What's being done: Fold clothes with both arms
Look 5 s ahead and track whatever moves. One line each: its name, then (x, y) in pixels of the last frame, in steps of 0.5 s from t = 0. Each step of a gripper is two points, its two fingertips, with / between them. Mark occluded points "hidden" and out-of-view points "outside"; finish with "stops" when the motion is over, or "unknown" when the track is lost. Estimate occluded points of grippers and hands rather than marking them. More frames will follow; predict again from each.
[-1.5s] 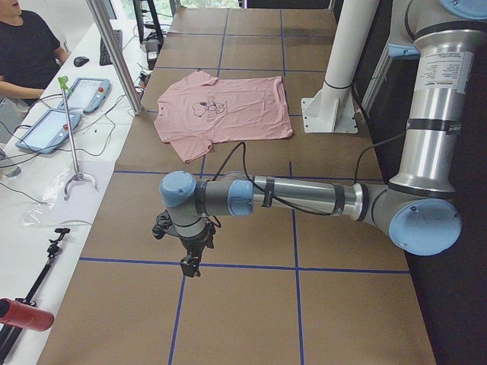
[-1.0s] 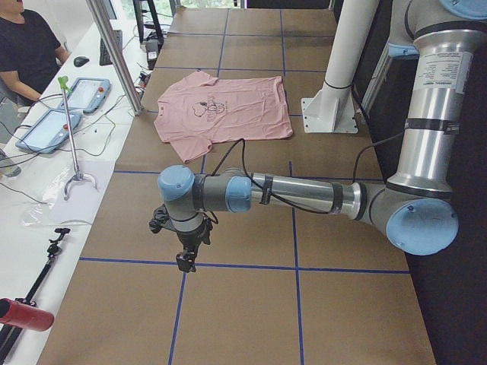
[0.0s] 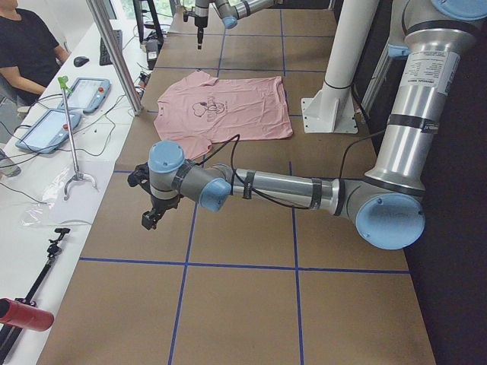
robot's left gripper: (154, 226)/(174, 208) (162, 215)/(175, 195) (162, 213)/(175, 193) (162, 213)/(175, 192) (162, 213)/(175, 192) (162, 213)/(175, 193) (162, 213)/(175, 193) (162, 212)/(174, 192) (161, 194)/(171, 174) (184, 168)/(187, 151) (190, 162)/(192, 148)
robot's right gripper: (199, 50)/(199, 44) (196, 68)/(197, 61) (198, 73)/(198, 66) (197, 74)/(197, 69) (196, 73)/(196, 72) (195, 76)/(195, 76) (195, 87)/(195, 87) (189, 93)/(189, 91) (194, 92)/(195, 85) (209, 74)/(212, 66) (217, 62)/(219, 55)

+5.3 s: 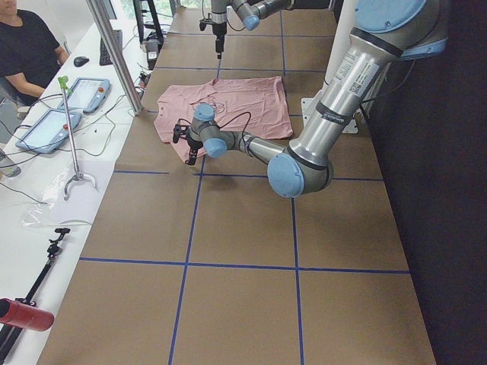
robot's left gripper: (190, 164)/(192, 151) (188, 165)/(190, 153) (186, 163)/(187, 154) (185, 153)/(185, 152) (184, 126)/(184, 126) (191, 116)/(191, 116) (196, 116)/(195, 107) (217, 115)/(216, 100) (225, 113)/(224, 97) stops
robot's right gripper: (219, 60)/(221, 53) (223, 58)/(225, 52) (224, 59)/(226, 53) (225, 60)/(227, 54) (227, 61)/(228, 55) (228, 62)/(229, 55) (232, 65)/(233, 58) (247, 74)/(249, 68) (260, 78)/(262, 71) (270, 79)/(272, 72) (275, 81)/(277, 73)

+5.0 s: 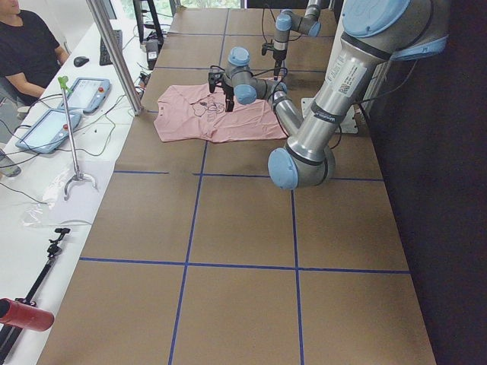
robot's left gripper: (227, 112)/(225, 96) (227, 111)/(226, 95) (227, 112)/(226, 96) (228, 114)/(227, 98) (252, 130)/(248, 115) (288, 136)/(280, 123) (292, 136)/(284, 124) (292, 135)/(284, 124) (291, 136)/(284, 125) (290, 134)/(285, 127) (288, 129)/(287, 129)

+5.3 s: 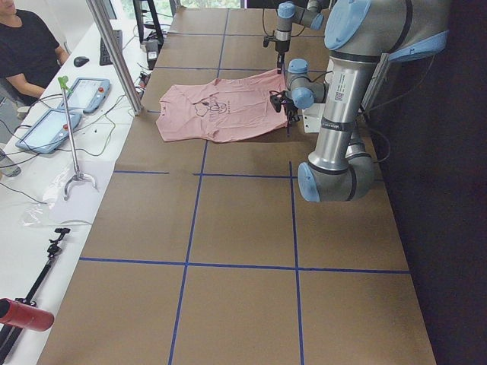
pink T-shirt: (225, 108) (232, 108) (237, 109) (232, 110) (227, 112) (222, 111) (217, 111) stops
robot's left gripper: (289, 126)/(289, 125) (292, 122)/(292, 121) (300, 116)/(300, 116) (296, 115)/(296, 115) (265, 120)/(265, 119) (230, 121)/(230, 121) (204, 131)/(203, 131) (196, 132)/(195, 131) (192, 132)/(192, 131) stops
robot's right gripper: (279, 74)/(279, 74) (289, 70)/(289, 70) (302, 67)/(302, 67) (289, 66)/(289, 66) (257, 64)/(258, 64) (227, 66)/(227, 66) (208, 68)/(208, 67) (199, 71)/(199, 71) (197, 74)/(197, 73) stops

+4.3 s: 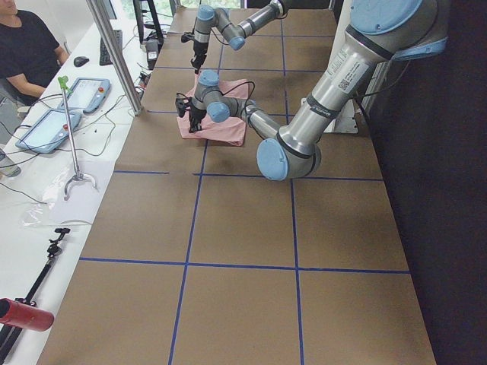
pink T-shirt: (214, 112) (214, 112) (214, 113) (214, 113) (214, 113) (214, 113) (214, 113) (214, 113) (224, 108) (237, 102) (251, 97)
robot's left gripper: (191, 132)/(191, 132) (191, 132)/(191, 131) (193, 135)/(190, 124) (196, 130)/(192, 116) (201, 128)/(196, 113) (204, 130)/(199, 115) (207, 131)/(202, 116) (207, 131)/(202, 116) (207, 131)/(202, 116) (207, 129)/(202, 114) (210, 127)/(205, 112)
robot's right gripper: (196, 74)/(196, 74) (197, 75)/(197, 75) (196, 76)/(202, 71) (217, 73)/(223, 68) (239, 80)/(243, 74) (245, 86)/(248, 80) (246, 85)/(248, 81) (247, 84)/(247, 83) (252, 78)/(252, 78) (279, 72)/(279, 71) (307, 71)/(307, 70)

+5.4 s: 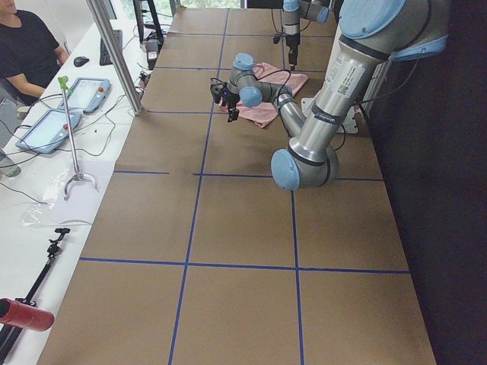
pink T-shirt: (263, 94) (262, 94) (262, 94) (262, 94) (260, 95) (255, 99) (250, 102) (241, 106) (232, 109) (225, 111) (223, 111)
robot's left gripper: (229, 122)/(223, 108) (260, 123)/(252, 111) (265, 129)/(257, 118) (265, 129)/(257, 120) (261, 125)/(261, 124) (249, 124)/(249, 124) (222, 127)/(222, 126) (194, 123)/(194, 122) (180, 118)/(180, 118) (176, 119)/(176, 119) (175, 125)/(174, 117)
robot's right gripper: (292, 71)/(294, 66) (271, 63)/(275, 60) (267, 64)/(272, 61) (267, 64)/(272, 61) (267, 64)/(272, 61) (267, 64)/(272, 61) (265, 65)/(270, 62) (263, 65)/(268, 62) (261, 67)/(266, 64) (257, 70)/(262, 66) (256, 70)/(261, 67)

